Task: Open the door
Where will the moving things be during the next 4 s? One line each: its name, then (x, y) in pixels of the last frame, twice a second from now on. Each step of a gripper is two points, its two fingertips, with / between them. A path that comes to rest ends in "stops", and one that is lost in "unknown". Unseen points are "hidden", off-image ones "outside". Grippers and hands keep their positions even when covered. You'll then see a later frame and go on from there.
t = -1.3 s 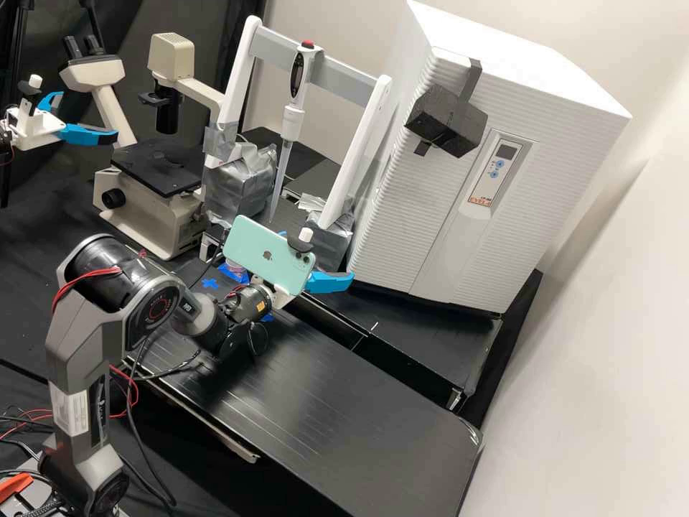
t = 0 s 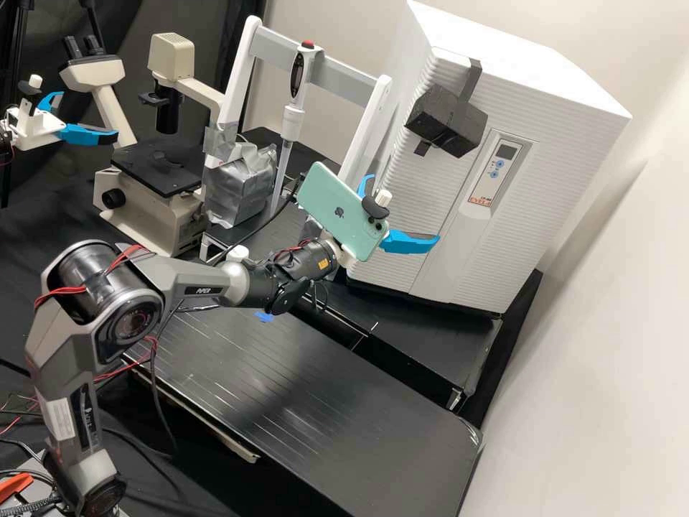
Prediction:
white incubator door: (479, 187) (479, 187) (479, 187) (479, 187) (479, 187) (479, 187) (479, 187) (483, 195) (500, 213)
right gripper with blue fingers: (374, 176)/(439, 238) (377, 173)/(439, 228) (381, 171)/(438, 219) (384, 168)/(437, 209) (385, 169)/(430, 200) (386, 171)/(424, 197) (388, 174)/(422, 196) (394, 190)/(422, 209) (426, 230)/(442, 250)

